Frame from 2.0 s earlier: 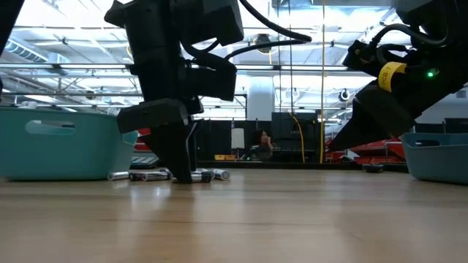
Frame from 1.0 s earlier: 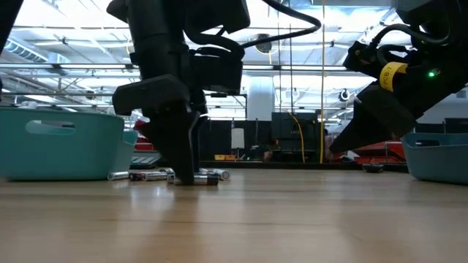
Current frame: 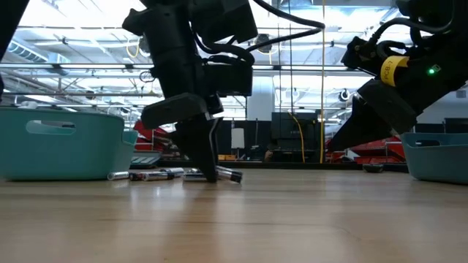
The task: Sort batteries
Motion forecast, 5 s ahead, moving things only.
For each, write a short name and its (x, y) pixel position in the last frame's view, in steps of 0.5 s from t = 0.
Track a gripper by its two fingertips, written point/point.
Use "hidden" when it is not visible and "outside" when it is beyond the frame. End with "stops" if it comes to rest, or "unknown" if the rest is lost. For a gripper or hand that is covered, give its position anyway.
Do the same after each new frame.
silver and black AA battery: (226, 174) (228, 172) (219, 151) (131, 114) hidden hidden hidden hidden hidden hidden hidden
silver and black AAA battery: (200, 178) (203, 178) (203, 178) (203, 178) (203, 178) (203, 178) (203, 178) (204, 178) (188, 146) (155, 115) (85, 112)
silver and black AAA battery: hidden hidden hidden hidden hidden hidden hidden hidden hidden (233, 174) (244, 174)
robot's left gripper: (216, 173)/(214, 177) (219, 172)/(218, 174) (222, 148)/(221, 149) (106, 92)/(104, 92) (98, 87)/(94, 87) (178, 133)/(178, 131) (187, 176)/(181, 188) (198, 184)/(198, 187) (222, 179)/(223, 179) (152, 107)/(152, 107) (81, 110)/(79, 112)
robot's right gripper: (329, 146)/(334, 143) (329, 146)/(334, 143) (329, 146)/(334, 143) (337, 148)/(342, 145) stops

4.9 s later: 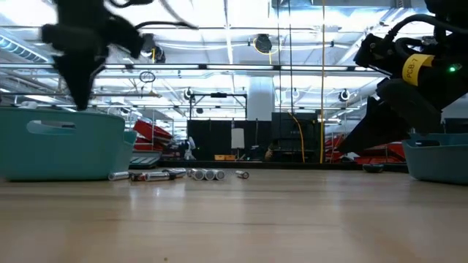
silver and black AAA battery: (242, 174) (251, 174) (261, 174) (272, 174) (284, 174) (296, 174) (309, 174) (322, 174) (334, 173) (348, 173) (366, 173)
silver and black AA battery: (217, 175) (217, 175) (217, 175) (217, 175) (217, 175) (217, 175) (242, 174) (278, 174) (317, 173) (348, 173) (368, 173)
silver and black AA battery: (197, 175) (197, 175) (197, 175) (197, 175) (197, 175) (197, 175) (194, 175) (190, 174) (154, 125) (128, 88) hidden
robot's left gripper: (85, 109)/(83, 110) (156, 96)/(159, 91) (194, 135)/(197, 137) (249, 124)/(253, 123) (225, 141)/(225, 140) (200, 152)/(190, 158) (199, 176)/(187, 183) (193, 181)/(190, 182) (197, 91)/(196, 91) (107, 101)/(105, 101) (93, 130)/(89, 133)
robot's right gripper: (341, 148)/(344, 144) (340, 147)/(344, 144) (340, 148)/(343, 144) (333, 150)/(339, 147) (342, 140)/(346, 139) (339, 140)/(344, 138) (338, 139)/(342, 138) (338, 139)/(342, 137) (343, 160)/(348, 158) (332, 130)/(333, 130) (377, 139)/(378, 137)

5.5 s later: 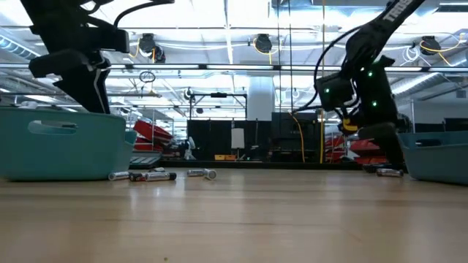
silver and black AAA battery: (386, 172) (376, 174) (371, 174) (377, 177) (386, 180) (394, 183) (394, 182) (392, 181) (391, 180) stops
silver and black AA battery: (390, 172) (366, 174) (337, 175) (310, 176) (283, 177) (256, 178) (243, 178) (242, 178) (256, 177) (272, 177) (288, 176)
robot's left gripper: (109, 114)/(105, 118) (108, 114)/(104, 117) (157, 89)/(156, 89) (185, 121)/(183, 122) (212, 124)/(209, 125) (199, 132)/(191, 130) (184, 180)/(173, 185) (197, 165)/(187, 170) (217, 148)/(212, 153) (193, 129)/(187, 135) (180, 109)/(174, 114)
robot's right gripper: (397, 167)/(398, 165) (386, 171)/(387, 170) (374, 173)/(374, 172) (345, 169)/(346, 170) (370, 147)/(369, 149) (403, 198)/(401, 198) (398, 187)/(396, 187) (380, 126)/(378, 126) (387, 148)/(378, 146) (384, 158)/(378, 159) (395, 190)/(391, 189)

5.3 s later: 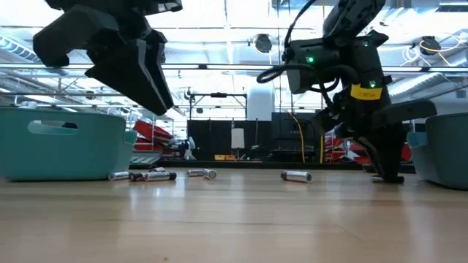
silver and black AAA battery: (388, 179) (312, 118) (236, 58) (236, 59) (234, 59) (232, 49) (231, 47) (185, 66) (113, 105) hidden hidden
silver and black AA battery: (296, 176) (309, 176) (322, 175) (332, 175) (339, 175) (341, 175) (336, 175) stops
robot's left gripper: (173, 106)/(167, 112) (203, 90)/(205, 91) (232, 60)/(236, 53) (239, 51)/(243, 43) (242, 43)/(246, 34) (240, 43)/(243, 35) (242, 38)/(243, 36) (216, 44)/(217, 42) (103, 112)/(103, 109) (158, 95)/(160, 88) (200, 138)/(206, 135)
robot's right gripper: (381, 186)/(381, 186) (259, 87)/(259, 87) (236, 57)/(236, 57) (236, 59)/(236, 59) (234, 54)/(234, 54) (234, 44)/(234, 44) (231, 36)/(231, 36) (241, 59)/(242, 67) (278, 114)/(278, 115) (280, 111)/(281, 112) (300, 112)/(301, 112)

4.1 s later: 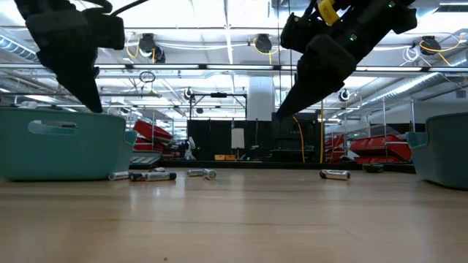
silver and black AA battery: (335, 175) (336, 175) (336, 175) (336, 175) (312, 111) (282, 31) (268, 20) (257, 9) (189, 41) (123, 74) hidden
robot's left gripper: (101, 113)/(101, 109) (169, 105)/(173, 99) (203, 140)/(210, 137) (212, 131)/(217, 128) (219, 122)/(222, 120) (266, 72)/(275, 65) (285, 25)/(294, 14) (284, 14)/(289, 7) (227, 57)/(228, 56) (100, 85)/(99, 85) (116, 84)/(118, 78)
robot's right gripper: (278, 114)/(278, 115) (281, 110)/(282, 111) (319, 127)/(320, 127) (336, 168)/(336, 167) (330, 185)/(330, 184) (276, 35)/(276, 37) (273, 11)/(272, 12) outside/(268, 2) outside/(271, 7) (297, 58)/(298, 62) (303, 54)/(303, 60)

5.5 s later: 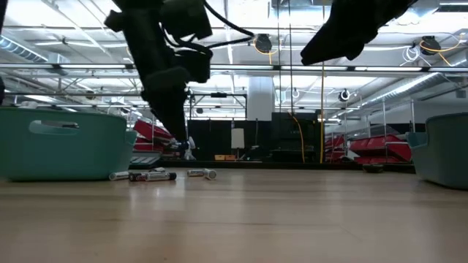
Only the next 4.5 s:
silver and black AA battery: (209, 174) (209, 174) (209, 174) (209, 174) (209, 174) (209, 174) (209, 174) (219, 174) (222, 176) (225, 175)
robot's left gripper: (181, 141)/(184, 141) (196, 163)/(199, 166) (192, 181)/(192, 182) (148, 111)/(148, 111) (112, 99)/(112, 99) (192, 109)/(195, 105) (209, 142)/(203, 145) (217, 165)/(207, 172) (214, 188)/(211, 190) (189, 169)/(187, 169)
robot's right gripper: (303, 56)/(303, 61) (300, 66)/(301, 71) (301, 67)/(302, 71) (296, 75)/(298, 76) (293, 78)/(295, 79) (294, 75)/(295, 78) (295, 72)/(296, 76) (296, 73)/(296, 76) (298, 76)/(298, 78) (303, 88)/(304, 91)

